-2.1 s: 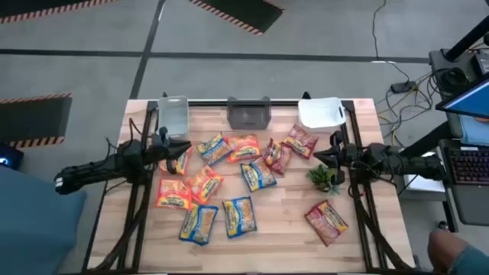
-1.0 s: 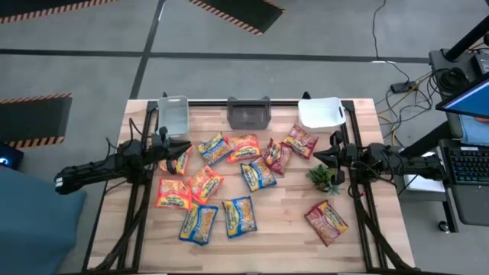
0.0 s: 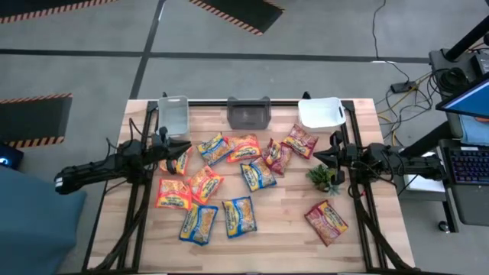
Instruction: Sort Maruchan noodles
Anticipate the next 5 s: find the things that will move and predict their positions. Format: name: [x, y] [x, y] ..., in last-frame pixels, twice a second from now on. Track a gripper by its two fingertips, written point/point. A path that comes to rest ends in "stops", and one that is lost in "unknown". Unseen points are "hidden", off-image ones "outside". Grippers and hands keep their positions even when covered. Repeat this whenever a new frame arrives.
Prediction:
robot's left gripper: [191, 143]/[191, 144] [191, 143]/[191, 144] [191, 143]/[191, 144] [191, 143]/[191, 144] [191, 143]/[191, 144] [192, 146]/[192, 147] [192, 146]/[192, 147] [190, 139]/[190, 140] [198, 139]/[198, 140] [222, 141]/[222, 143] [227, 146]/[227, 148]
robot's right gripper: [311, 156]/[311, 156] [310, 159]/[310, 159] [309, 160]/[309, 160] [309, 161]/[309, 161] [310, 153]/[310, 153] [310, 153]/[310, 153] [319, 132]/[319, 132] [314, 133]/[314, 133] [303, 137]/[303, 137] [290, 136]/[290, 136] [275, 131]/[275, 131]

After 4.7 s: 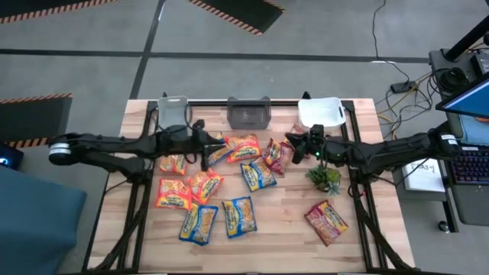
maroon noodle packet: [277, 157] [277, 157] [277, 157] [277, 157] [277, 157] [276, 155] [275, 153] [267, 149] [255, 143] [246, 140] [244, 140]
robot's left gripper: [225, 144]/[226, 146] [228, 147]/[228, 149] [229, 151]/[229, 153] [227, 155]/[227, 157] [224, 157]/[224, 159] [223, 157]/[223, 159] [223, 144]/[223, 146] [206, 128]/[207, 131] [201, 129]/[201, 131] [210, 135]/[210, 137] [229, 140]/[229, 142]
robot's right gripper: [285, 134]/[285, 134] [266, 130]/[267, 128] [263, 136]/[271, 133] [274, 152]/[278, 144] [273, 146]/[276, 138] [269, 151]/[272, 144] [269, 146]/[269, 145] [258, 134]/[258, 134] [249, 105]/[249, 105] [265, 127]/[267, 125] [261, 133]/[270, 129]

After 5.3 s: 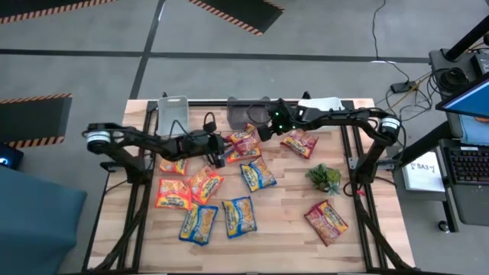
maroon noodle packet: [244, 140] [244, 140] [244, 140] [242, 140] [239, 132] [235, 114] [245, 114] [255, 113] [261, 111] stops
robot's left gripper: [233, 141]/[234, 143] [238, 142]/[238, 144] [236, 141]/[236, 142] [234, 140]/[235, 141] [221, 132]/[222, 134] [205, 126]/[206, 128] [203, 125]/[204, 127] [205, 126]/[205, 128] [205, 126]/[206, 128] [210, 132]/[211, 134] [219, 145]/[219, 147]
robot's right gripper: [258, 132]/[266, 128] [250, 137]/[258, 133] [242, 140]/[247, 136] [244, 136]/[244, 136] [242, 128]/[242, 128] [240, 104]/[240, 104] [261, 101]/[261, 101] [261, 106]/[263, 106] [264, 104]/[270, 102] [260, 123]/[265, 117] [268, 137]/[269, 129]

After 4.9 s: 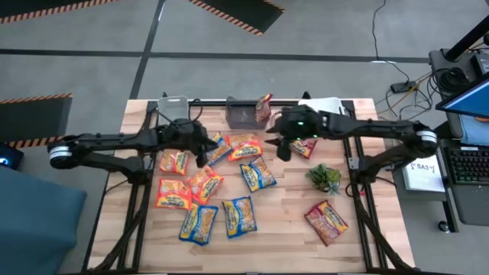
robot's left gripper: [218, 145]/[218, 146] [217, 143]/[220, 148] [213, 146]/[215, 156] [209, 133]/[213, 143] [211, 135]/[216, 144] [211, 138]/[216, 146] [213, 141]/[215, 144] [219, 136]/[219, 136] [215, 135]/[216, 136] [214, 138]/[220, 150] [216, 142]/[218, 145]
robot's right gripper: [266, 140]/[266, 132] [282, 141]/[282, 132] [289, 141]/[289, 133] stops

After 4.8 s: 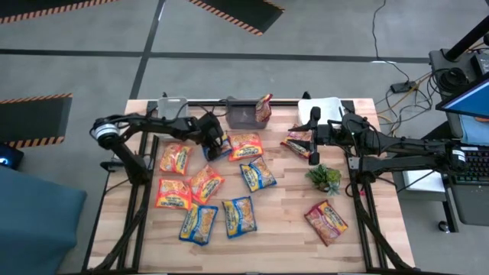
blue noodle packet: [217, 146] [215, 134] [190, 120] [174, 113] stops
orange noodle packet: [244, 147] [244, 147] [244, 147] [244, 147] [244, 147] [244, 147] [244, 147] [244, 147] [244, 147] [255, 143] [274, 137]
robot's left gripper: [216, 142]/[220, 150] [215, 133]/[215, 134] [167, 103]/[168, 103] [165, 103]/[173, 108] [214, 142]/[215, 153] [225, 145]/[227, 153] [231, 149]/[232, 152] [232, 149]/[233, 152] [234, 149]/[235, 152] [229, 143]/[230, 147] [223, 131]/[224, 135]
robot's right gripper: [289, 138]/[289, 130] [289, 138]/[289, 130] [289, 138]/[289, 130] [289, 138]/[289, 130] [290, 119]/[293, 114] [270, 133]/[274, 130] [261, 141]/[267, 137] [250, 144]/[260, 139] [240, 148]/[243, 144] [251, 139]/[251, 139] [293, 108]/[293, 108]

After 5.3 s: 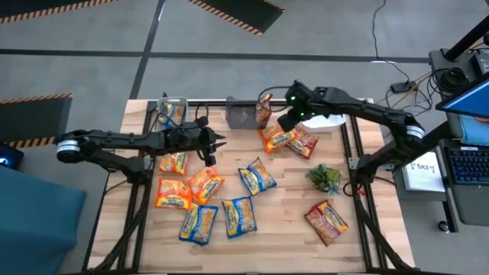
orange noodle packet: [277, 137] [275, 138] [286, 129] [306, 115] [324, 115] [328, 115] stops
robot's left gripper: [225, 138]/[226, 142] [227, 139]/[227, 142] [228, 138]/[228, 141] [226, 133]/[226, 135] [225, 134]/[226, 136] [228, 145]/[228, 146] [240, 152]/[242, 158] [249, 157]/[252, 167] [250, 163]/[252, 172] [255, 168]/[256, 175] [255, 168]/[255, 168]
robot's right gripper: [289, 116]/[290, 115] [277, 133]/[286, 125] [273, 138]/[274, 137] [299, 117]/[299, 117] [328, 103]/[331, 101] [313, 103]/[321, 99] [282, 124]/[286, 114] [287, 124]/[292, 113] [293, 126]/[297, 114] stops

